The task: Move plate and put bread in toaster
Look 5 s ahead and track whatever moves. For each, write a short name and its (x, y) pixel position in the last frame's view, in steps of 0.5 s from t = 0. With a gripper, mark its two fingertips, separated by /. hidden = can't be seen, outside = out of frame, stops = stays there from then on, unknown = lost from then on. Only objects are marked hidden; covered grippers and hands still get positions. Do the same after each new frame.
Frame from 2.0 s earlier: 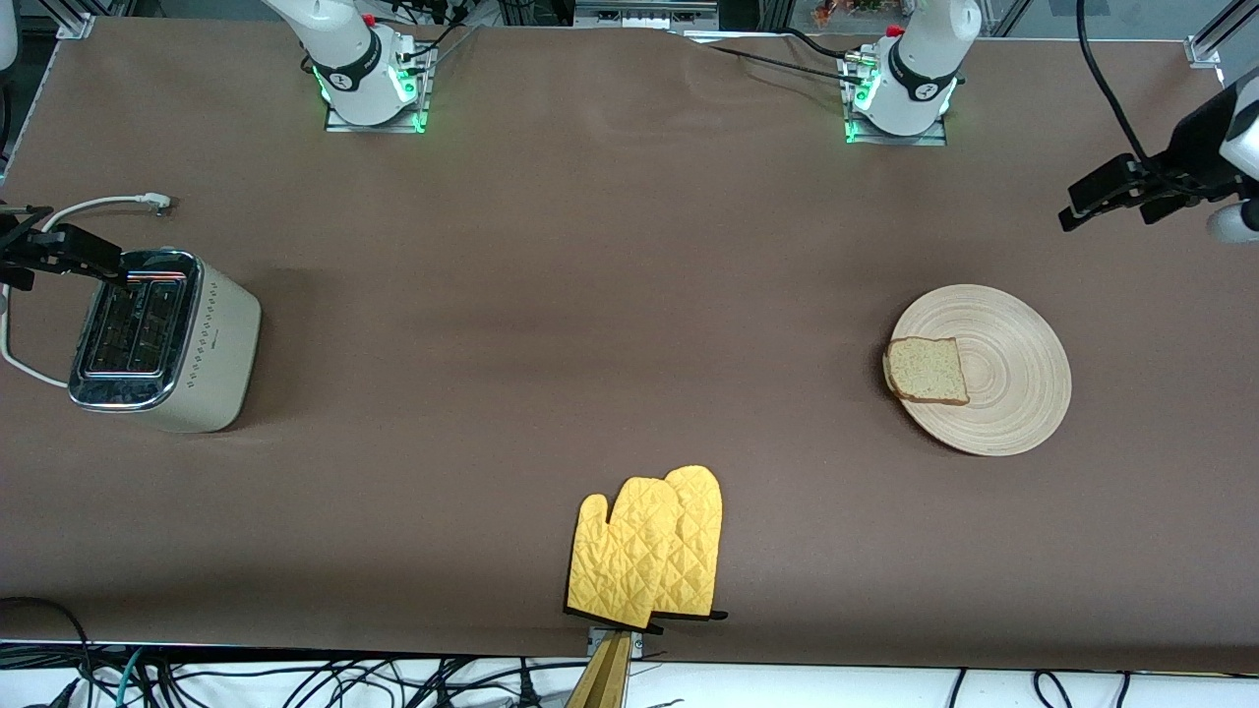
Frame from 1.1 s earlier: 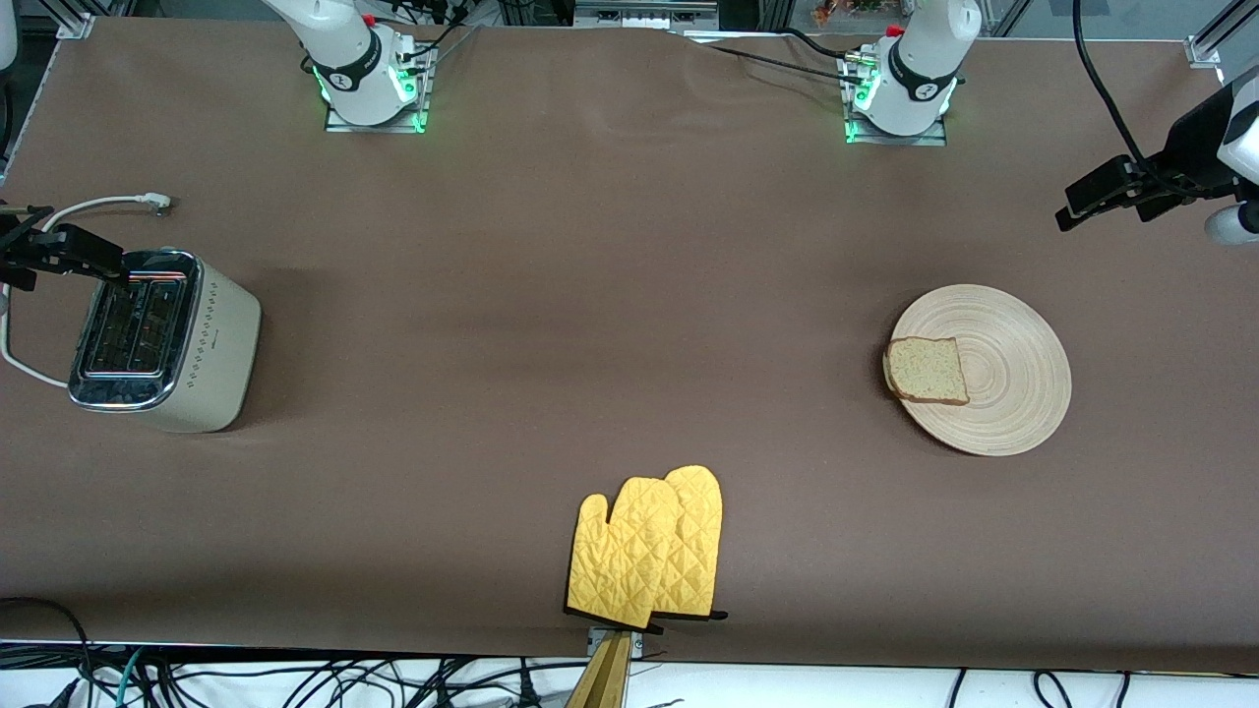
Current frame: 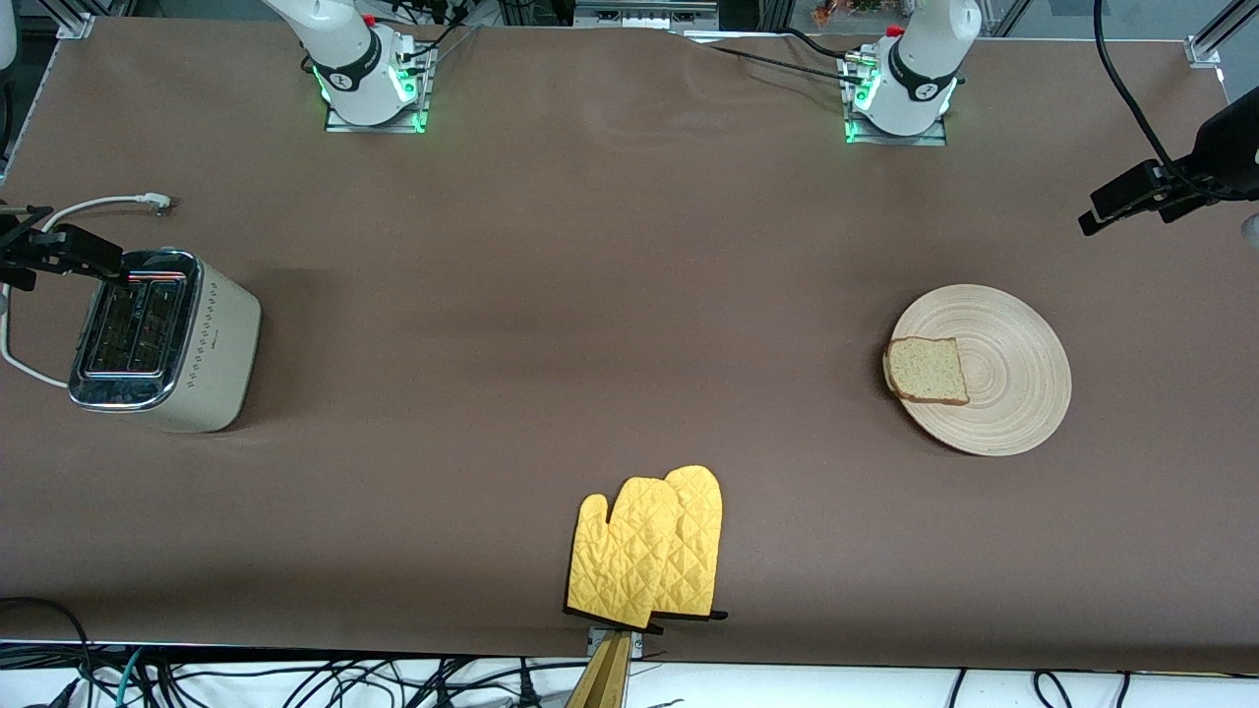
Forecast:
robot's left gripper: (1085, 227)/(1158, 214) (1074, 229)/(1152, 217) (1066, 228)/(1146, 218) (1069, 228)/(1149, 218) (1072, 229)/(1152, 218) (1074, 229)/(1154, 218) (1075, 229)/(1155, 218) (1077, 231)/(1156, 219) (1151, 261)/(1227, 254) (1161, 308)/(1217, 312) (1120, 331)/(1155, 343)

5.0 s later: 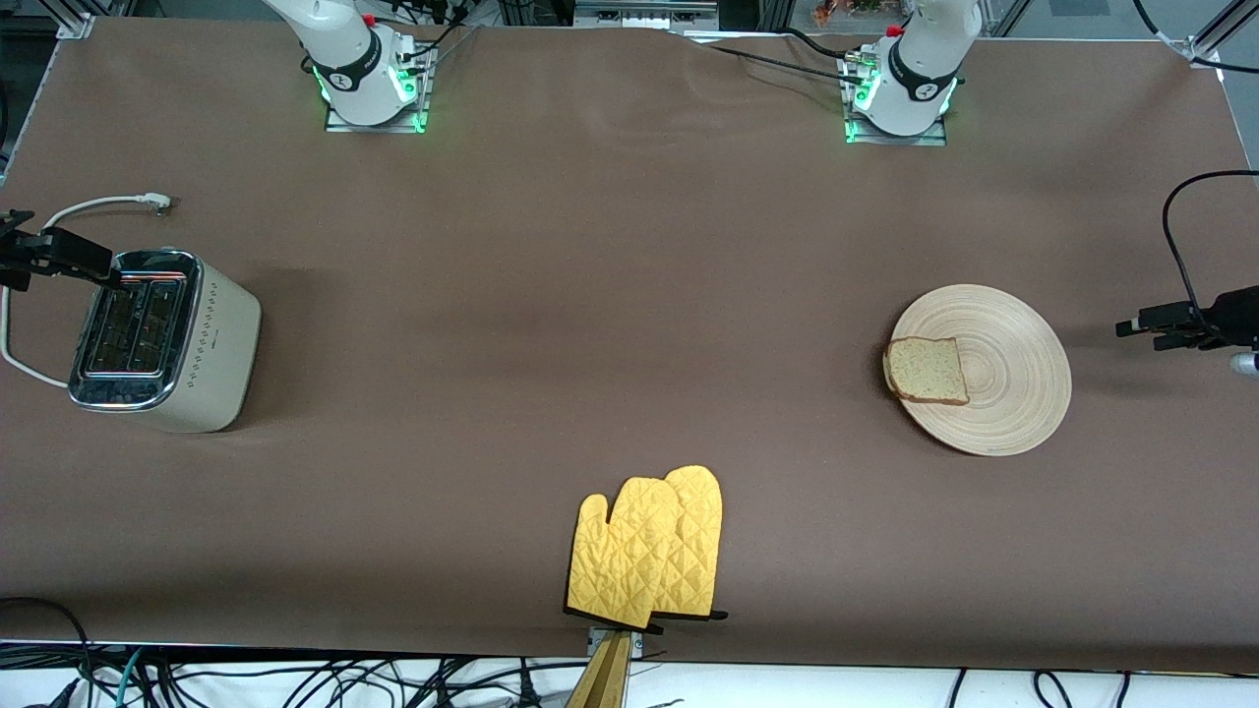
round wooden plate: (980, 370) (980, 370) (980, 370) (980, 370) (980, 370) (978, 368) (964, 364) (922, 370) (851, 388) (738, 406) (629, 400)
slice of bread: (926, 370) (926, 370) (926, 370) (926, 370) (926, 370) (923, 356) (912, 346) (871, 349) (800, 367) (688, 389) (580, 389)
robot's left gripper: (1121, 331)/(1157, 343) (1079, 344)/(1097, 359) (1051, 351)/(1062, 367) (1038, 355)/(1047, 368) (1029, 359)/(1033, 366) (1027, 361)/(1028, 364) (1023, 361)/(1024, 364) (980, 372)/(981, 374) (914, 392)/(914, 393) (807, 405)/(808, 407) (687, 396)/(689, 397)

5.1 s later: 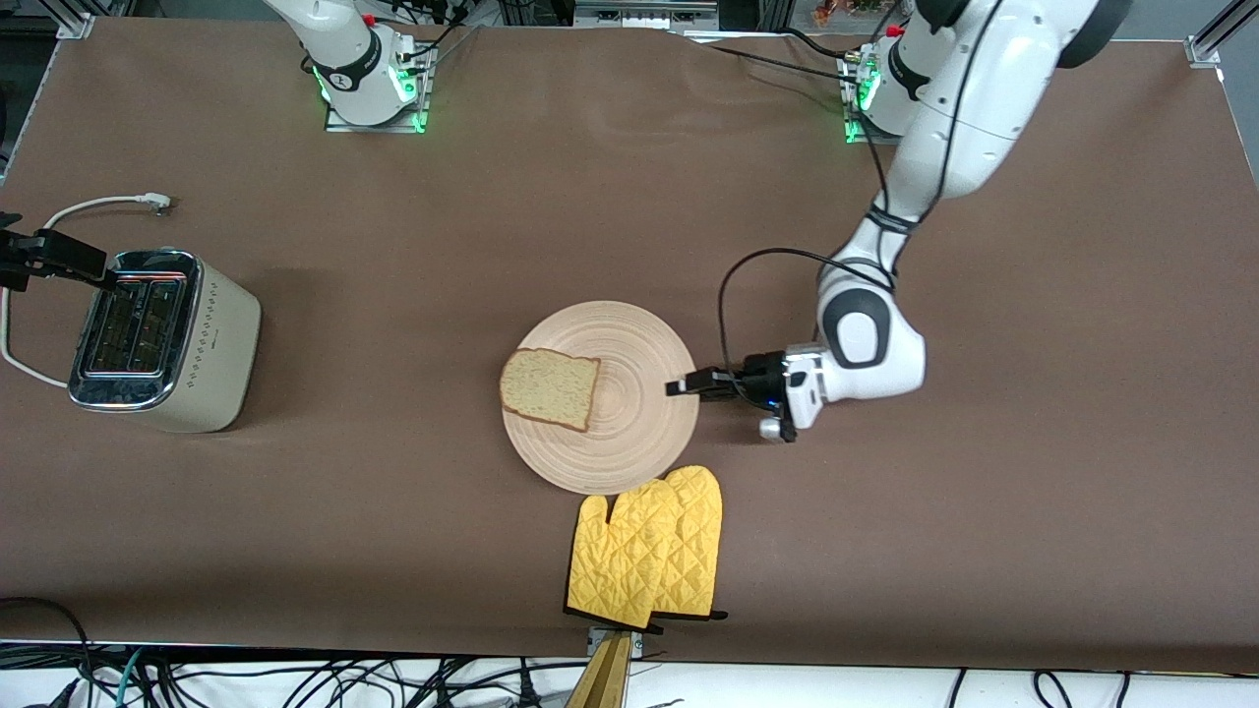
round wooden plate: (600, 397) (563, 379) stops
slice of bread: (551, 387) (516, 374) stops
robot's left gripper: (663, 388)/(665, 389) (618, 364)/(620, 365) (627, 374)/(633, 374) (659, 398)/(678, 400) (793, 415)/(815, 417) (884, 375)/(931, 385) (978, 279)/(1048, 296) (1057, 236)/(1145, 247) (1062, 220)/(1146, 218) (1067, 229)/(1149, 223) (1064, 231)/(1144, 225)
robot's right gripper: (29, 283)/(110, 283) (26, 282)/(108, 283) (39, 288)/(119, 288) (89, 304)/(163, 302) (279, 346)/(340, 353) (377, 372)/(434, 382) (433, 368)/(486, 380) (444, 354)/(496, 366) (450, 350)/(491, 360) (467, 353)/(480, 356) (475, 354)/(477, 354)

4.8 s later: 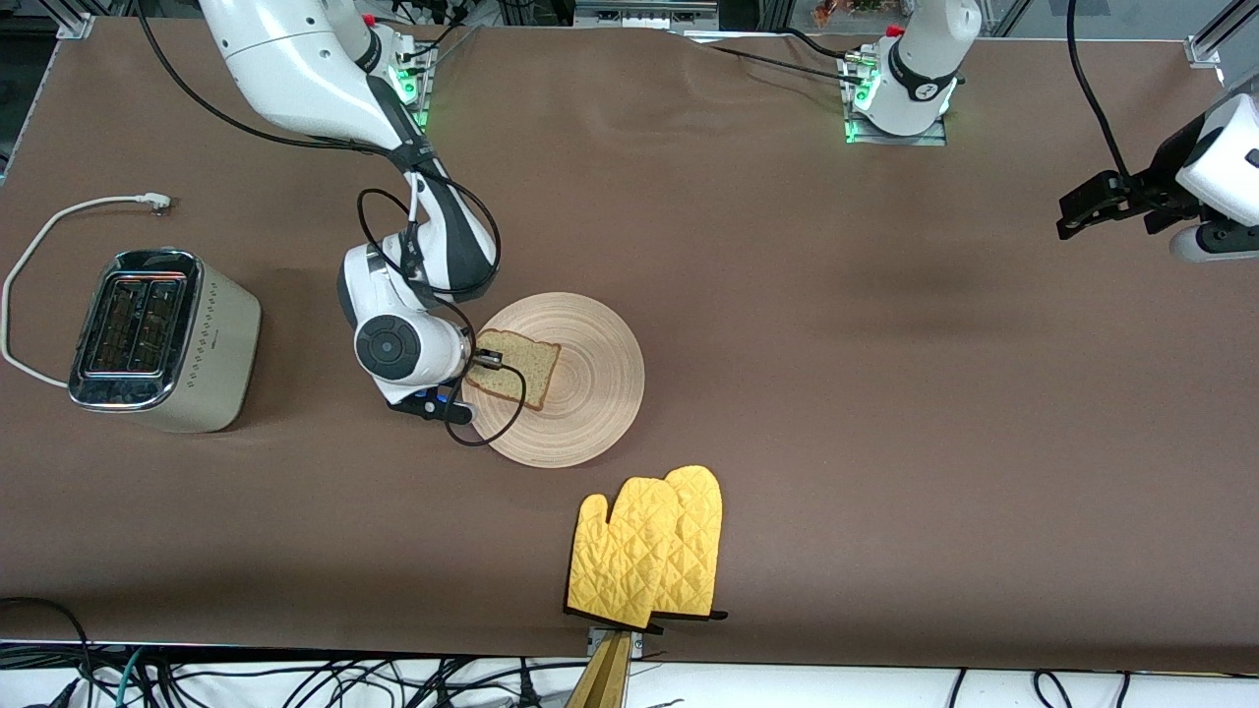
slice of bread: (511, 368) (515, 371) (463, 362) (295, 325) (160, 299) (79, 312) (66, 325) stops
robot's right gripper: (471, 354)/(475, 355) (477, 355)/(479, 356) (418, 336)/(421, 337) (244, 298)/(247, 299) (95, 275)/(99, 275) (4, 288)/(8, 289) outside/(1, 304) outside (2, 309)/(5, 310) outside outside

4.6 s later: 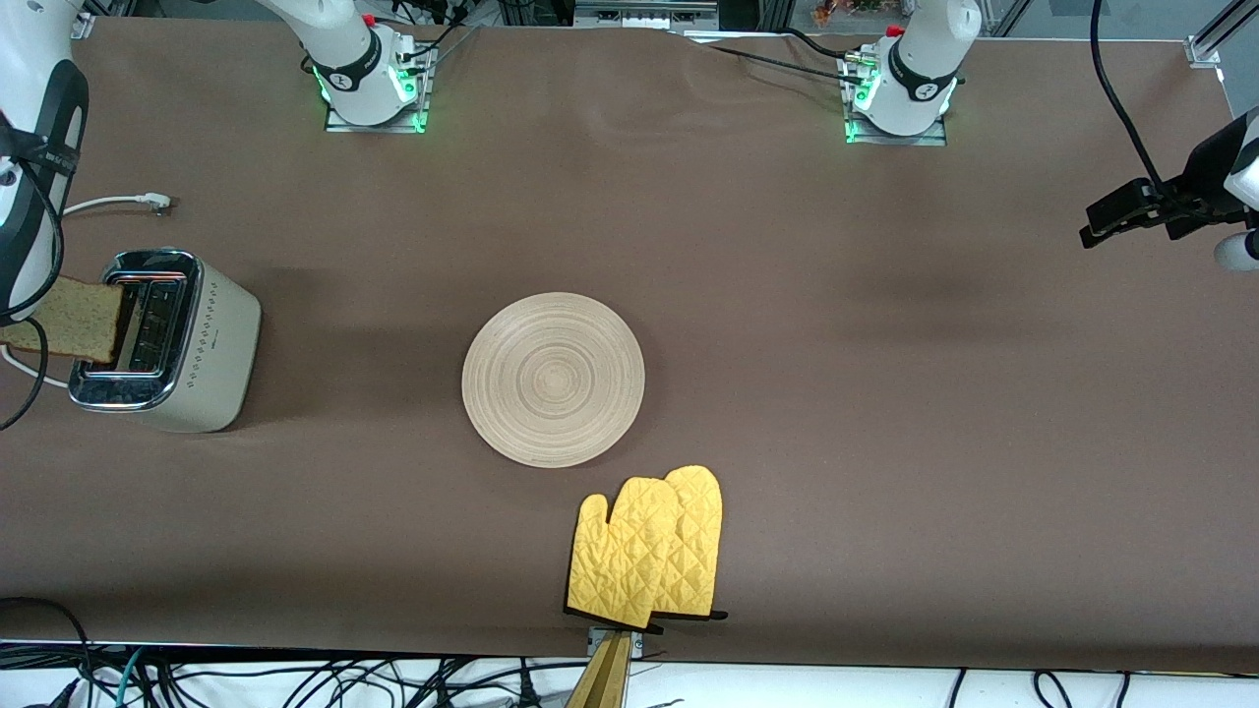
slice of bread: (57, 317) (69, 321) (81, 326) (94, 330) (104, 327) (114, 323) stops
robot's right gripper: outside outside (8, 312)/(11, 312) (47, 325)/(50, 325) (58, 335)/(73, 337) (10, 337)/(86, 344) (23, 309)/(113, 311) (109, 314)/(194, 304) (113, 286)/(192, 268) (43, 250)/(131, 238) (38, 228)/(125, 225)

